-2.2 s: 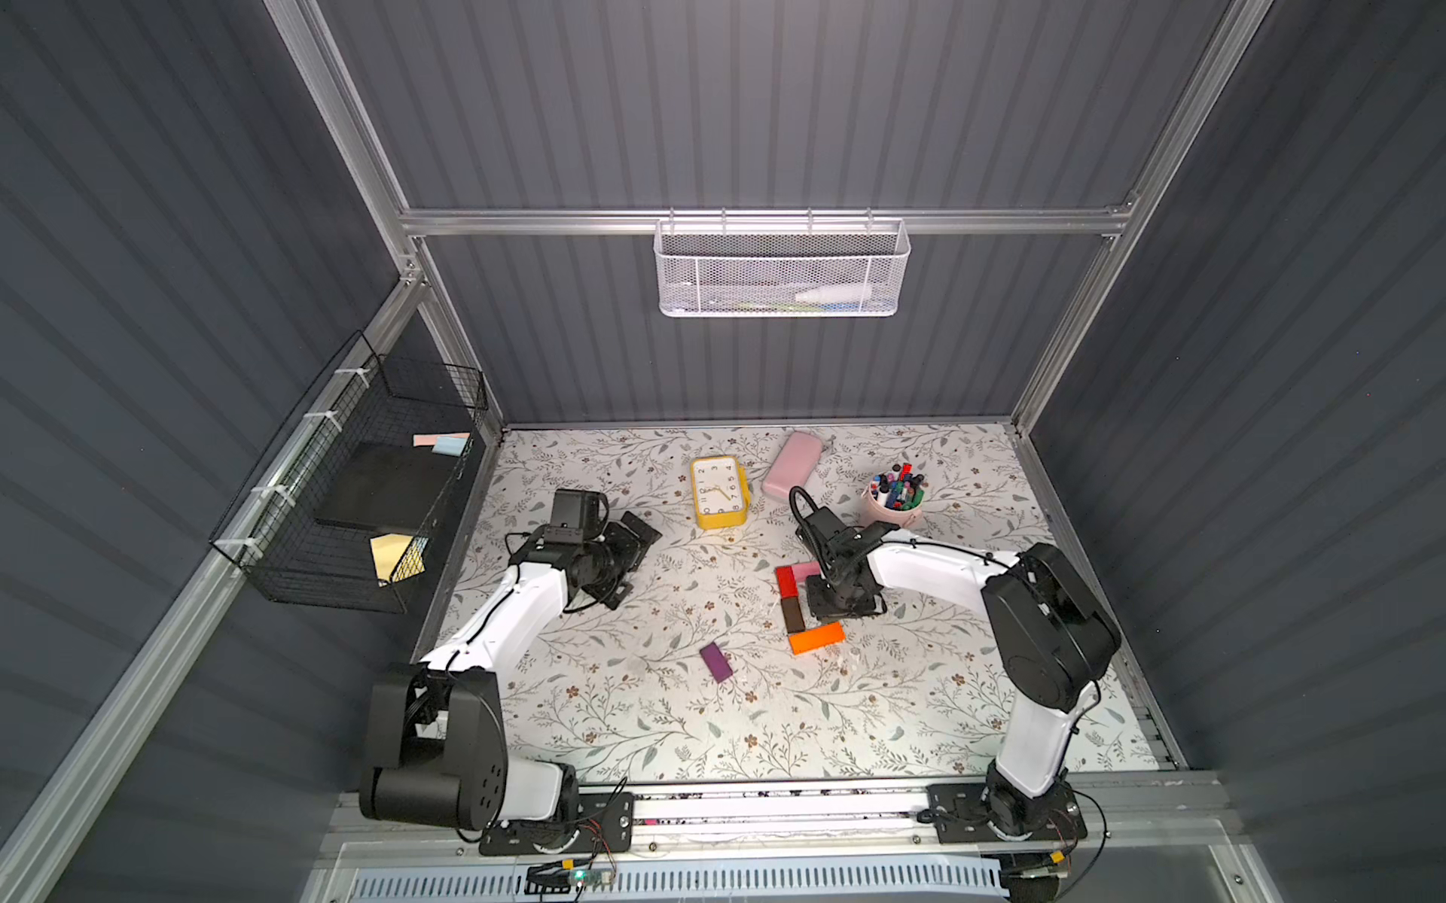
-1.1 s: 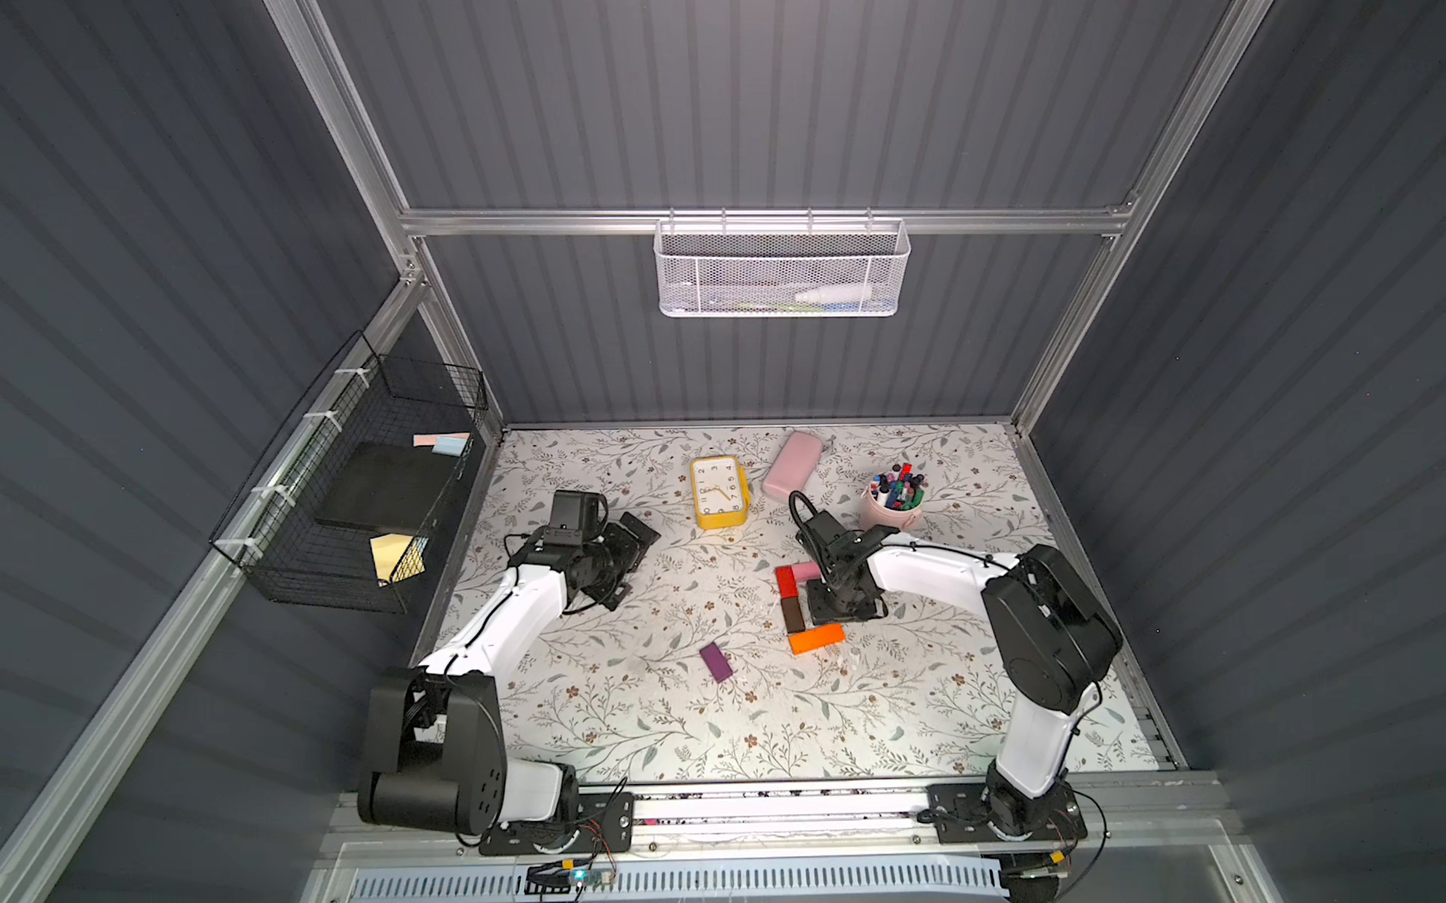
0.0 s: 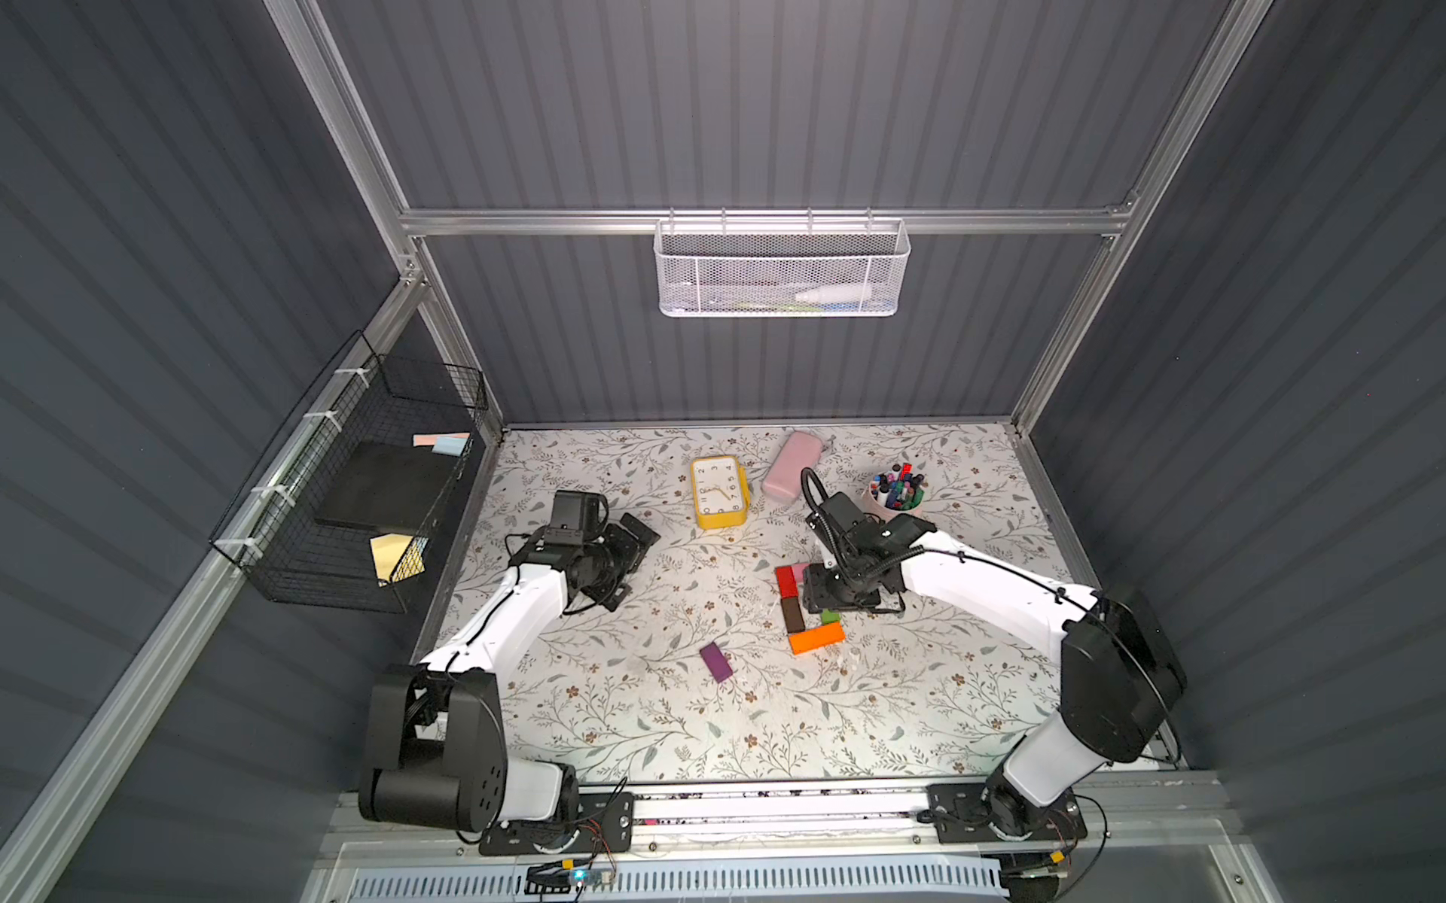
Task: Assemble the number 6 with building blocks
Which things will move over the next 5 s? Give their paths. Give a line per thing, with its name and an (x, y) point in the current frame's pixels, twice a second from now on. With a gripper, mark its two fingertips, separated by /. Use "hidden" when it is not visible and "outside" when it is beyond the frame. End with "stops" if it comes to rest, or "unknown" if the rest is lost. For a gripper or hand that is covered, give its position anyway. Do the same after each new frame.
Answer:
robot's left gripper: (630, 581)/(656, 535) (630, 582)/(657, 536) (630, 582)/(657, 536) (630, 582)/(657, 536) (630, 582)/(657, 536) (630, 582)/(657, 536) (630, 582)/(657, 536) (629, 582)/(656, 535) (606, 578)/(630, 529) (599, 584)/(621, 534) (598, 592)/(621, 541)
robot's right gripper: (804, 604)/(834, 603) (775, 649)/(813, 643) (766, 672)/(807, 663) (761, 678)/(801, 669) (756, 675)/(796, 666) (757, 672)/(797, 662) (755, 666)/(795, 657) (731, 664)/(768, 650) (711, 656)/(744, 640) (707, 670)/(739, 651) (704, 675)/(735, 655)

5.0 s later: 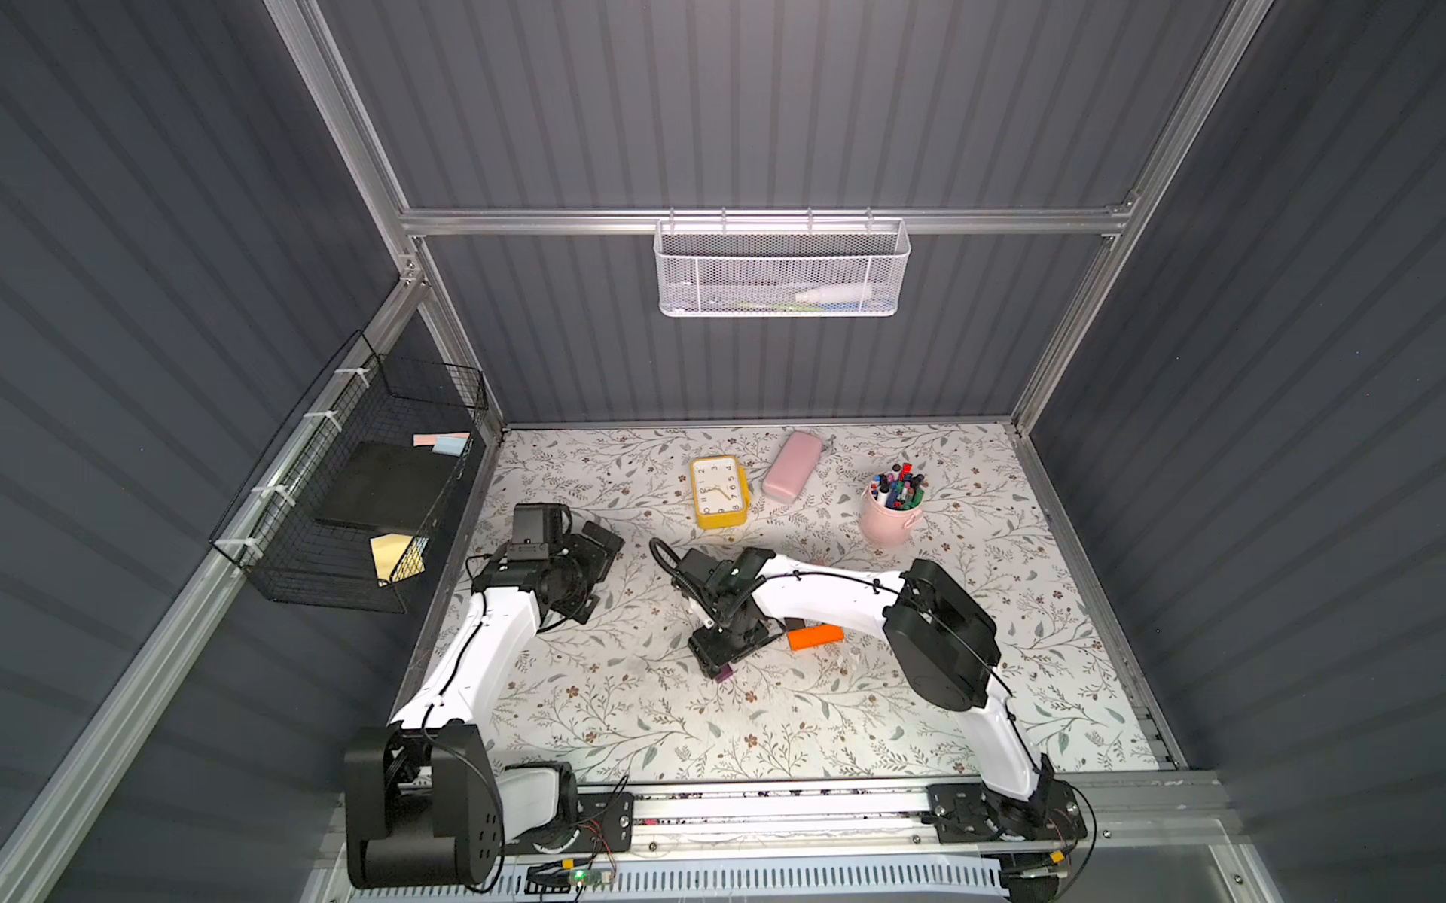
purple block: (716, 661) (721, 659) (723, 655) hidden (779, 577) (793, 581) (805, 589) stops
robot's left gripper: (598, 592)/(621, 541) (598, 592)/(620, 542) (598, 592)/(620, 542) (597, 591)/(621, 541) (598, 576)/(622, 527) (615, 552)/(643, 507) (627, 549)/(657, 505) stops
robot's right gripper: (704, 675)/(735, 655) (713, 667)/(733, 654) (718, 659)/(732, 650) (720, 608)/(736, 602) (777, 580)/(793, 586) (795, 577)/(807, 589) (796, 582)/(804, 597) (812, 582)/(818, 598) (813, 583)/(819, 598) (807, 589)/(813, 604) (806, 593)/(811, 609)

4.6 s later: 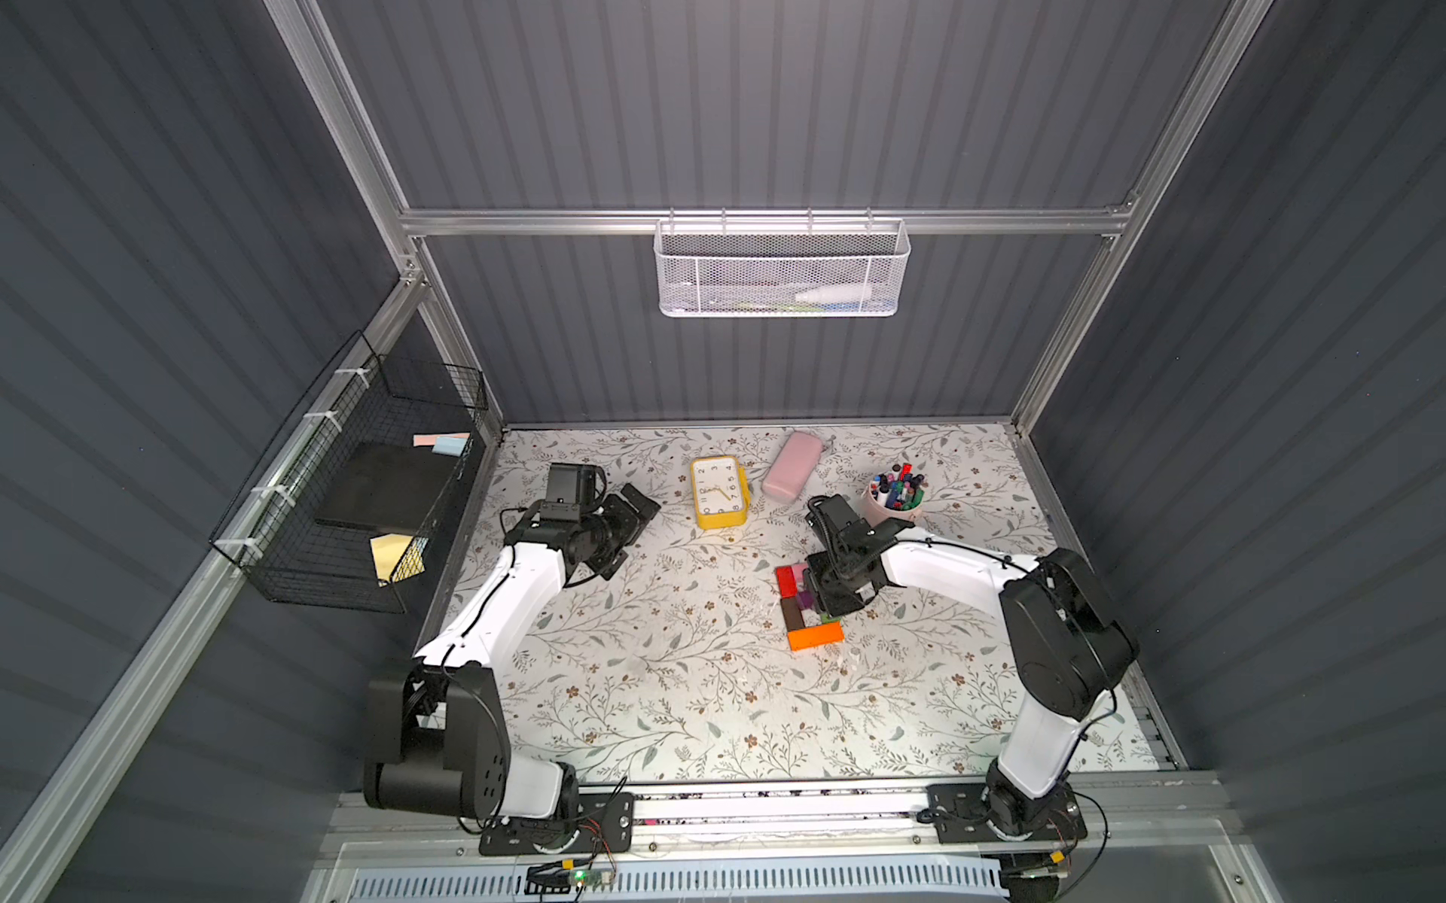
robot's right gripper: (808, 592)/(813, 608) (807, 592)/(812, 607) (808, 590)/(813, 606) (809, 586)/(814, 603) (810, 585)/(815, 602) (811, 587)/(816, 604) (809, 585)/(814, 602) (809, 584)/(814, 602) (808, 584)/(814, 604) (807, 581)/(812, 600) (817, 563)/(825, 580)

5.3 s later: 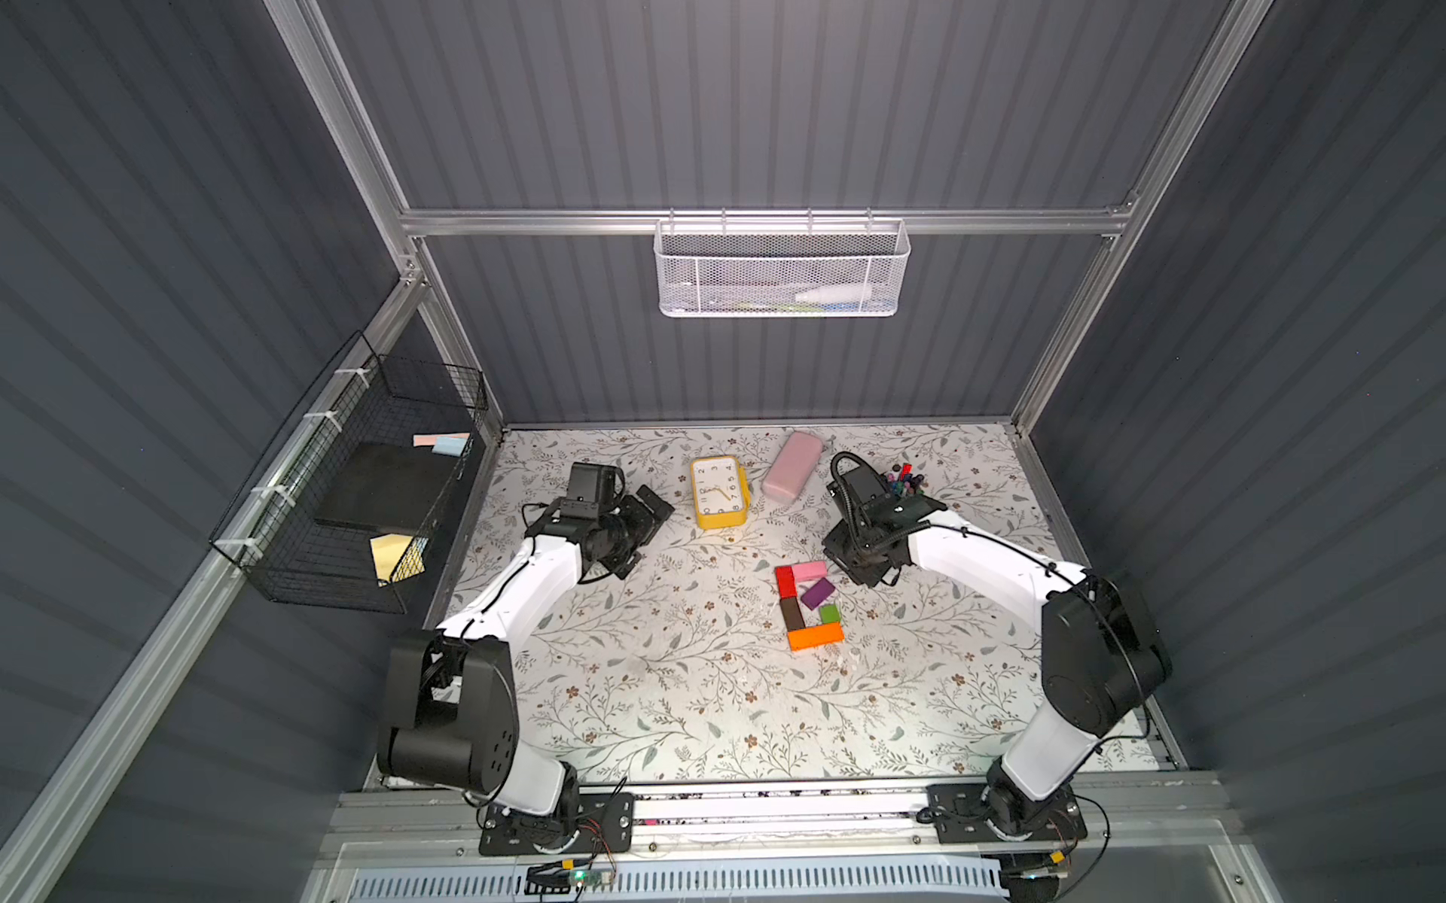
robot's right gripper: (833, 554)/(847, 567) (830, 566)/(847, 574) (820, 570)/(837, 576) (822, 578)/(839, 583) (820, 577)/(834, 581) (821, 581)/(834, 585) stops

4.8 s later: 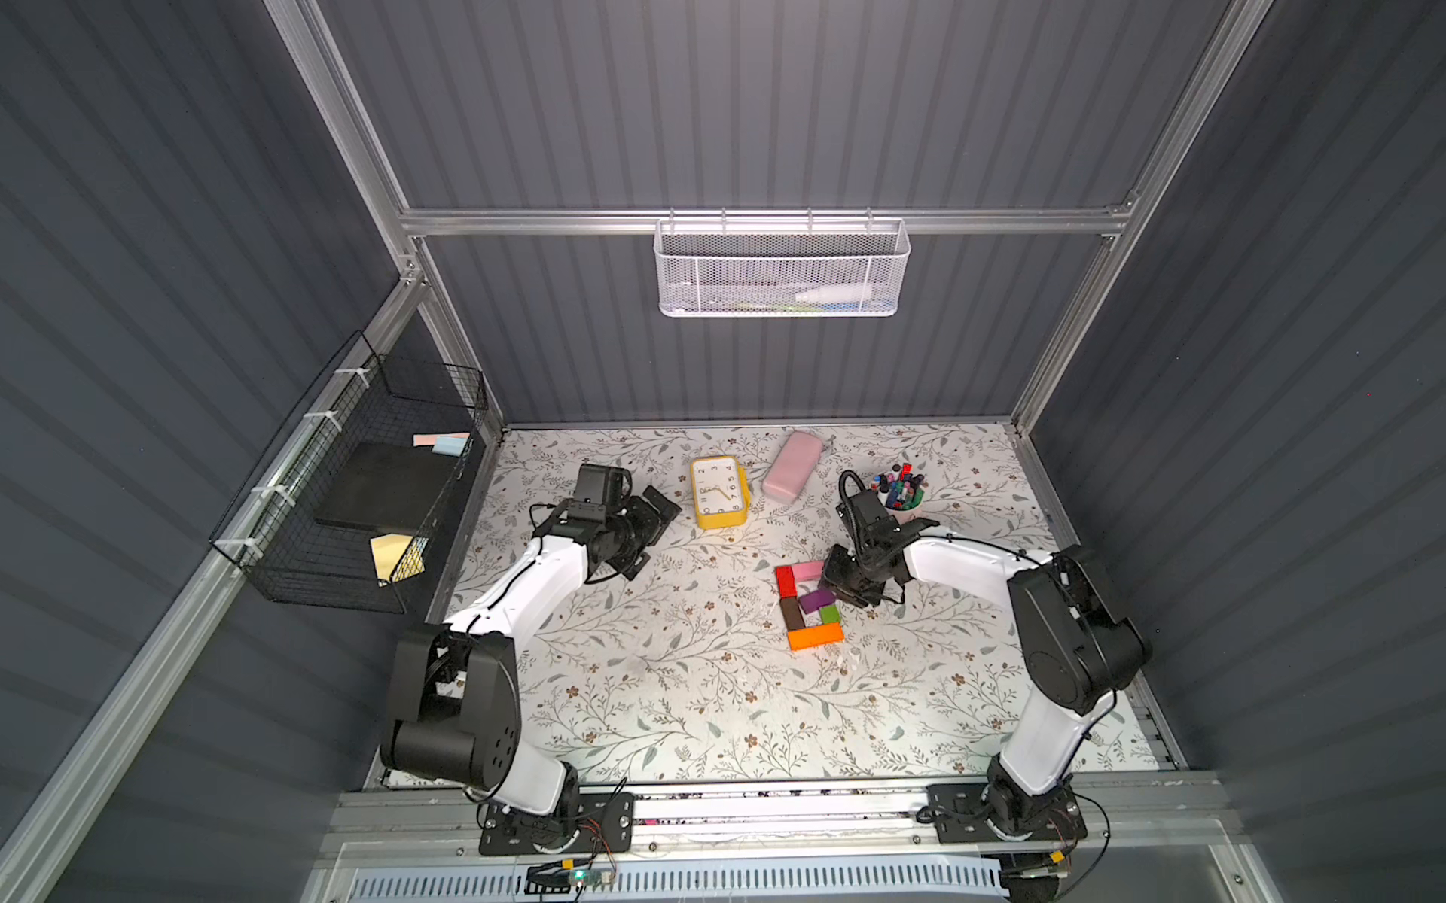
robot's left gripper: (651, 550)/(680, 507) (651, 550)/(680, 508) (651, 552)/(680, 510) (651, 552)/(680, 510) (651, 552)/(680, 510) (651, 552)/(680, 510) (651, 552)/(680, 510) (651, 552)/(680, 510) (665, 557)/(692, 514) (717, 580)/(743, 538) (752, 592)/(777, 550)
robot's right gripper: (819, 586)/(836, 596) (818, 587)/(835, 597) (808, 565)/(834, 579) (782, 589)/(812, 604) (776, 599)/(806, 613) (774, 602)/(804, 616) (772, 600)/(802, 614) (773, 600)/(802, 613) (792, 555)/(822, 570) (828, 540)/(858, 557) (823, 560)/(853, 575)

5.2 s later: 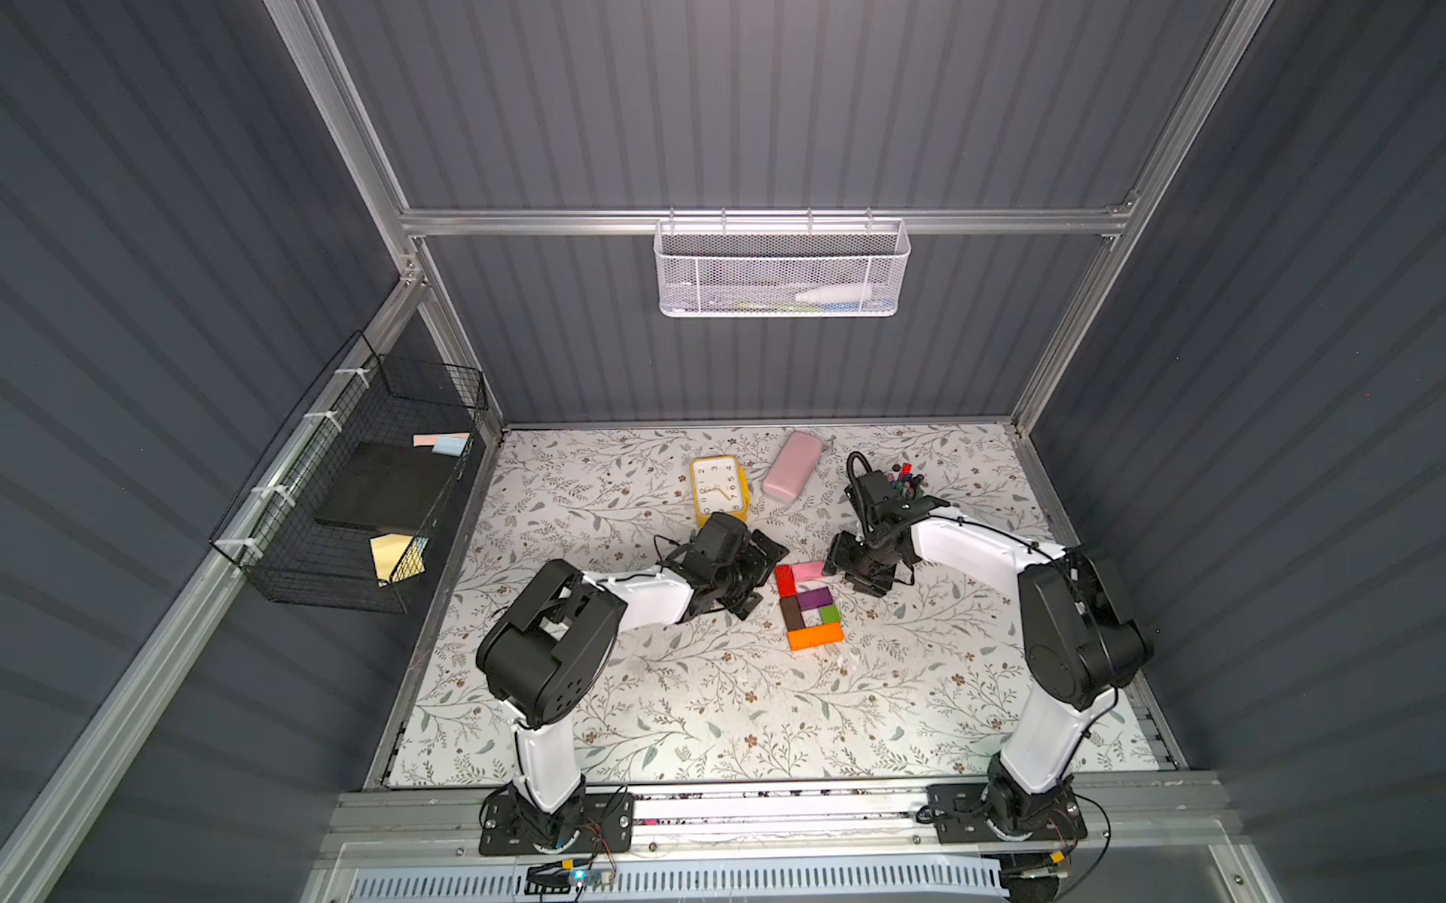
robot's left gripper: (764, 591)/(788, 549) (771, 588)/(795, 546) (770, 591)/(794, 549) (774, 594)/(798, 552) (778, 595)/(803, 553) (783, 593)/(807, 551) (778, 597)/(804, 555) (755, 578)/(782, 537) (755, 564)/(782, 525) (757, 563)/(784, 524) (771, 562)/(799, 524)

